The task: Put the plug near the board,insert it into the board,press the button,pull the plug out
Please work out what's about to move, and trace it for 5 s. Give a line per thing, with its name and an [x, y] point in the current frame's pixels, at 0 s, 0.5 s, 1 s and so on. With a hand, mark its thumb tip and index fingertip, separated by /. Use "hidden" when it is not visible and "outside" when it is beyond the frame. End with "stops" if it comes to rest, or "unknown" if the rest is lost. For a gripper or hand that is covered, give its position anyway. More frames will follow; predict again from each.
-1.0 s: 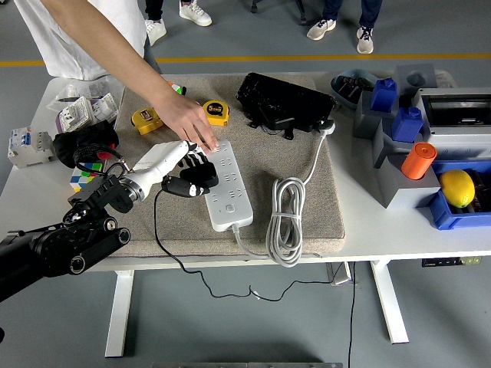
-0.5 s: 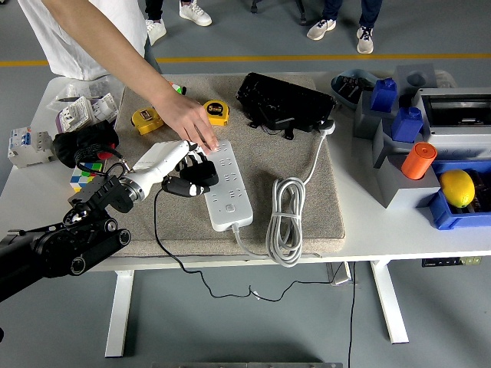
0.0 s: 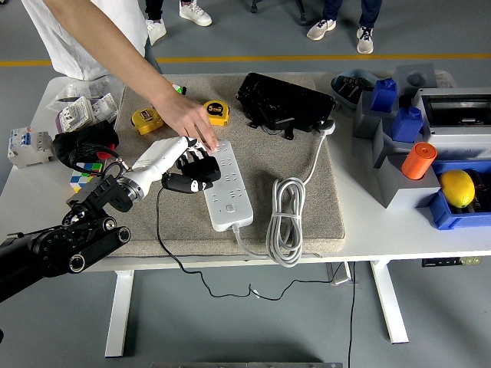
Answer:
black power adapter plug: [203, 171] [187, 159] [166, 159] [158, 166] [155, 171] stops
robot hand: [212, 185]/[208, 156] [198, 173]/[191, 144] [178, 172]/[170, 144] [170, 178]/[161, 151] [168, 183]/[160, 156] [173, 178]/[161, 145] [168, 153]/[153, 123] [119, 120]/[106, 103] [100, 118]/[88, 107] [100, 120]/[88, 109] [104, 122]/[91, 111]
human hand on the left: [210, 132]/[217, 149] [210, 132]/[217, 149] [118, 52]/[121, 65] outside outside outside outside outside outside outside outside
human hand on the right: outside outside [124, 2]/[127, 3] [87, 5]/[90, 7] [19, 10]/[25, 15] outside outside outside outside outside outside

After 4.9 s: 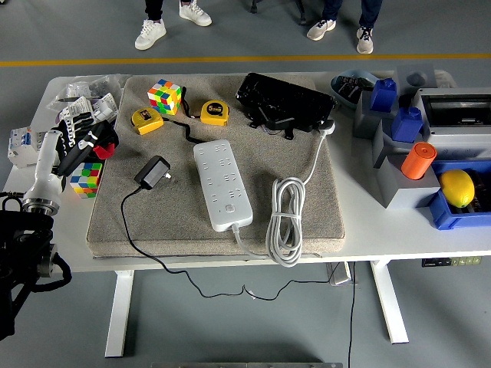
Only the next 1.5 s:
robot hand: [104, 123]/[91, 113] [104, 117]/[93, 107] [105, 114]/[94, 103] [102, 112]/[91, 102]

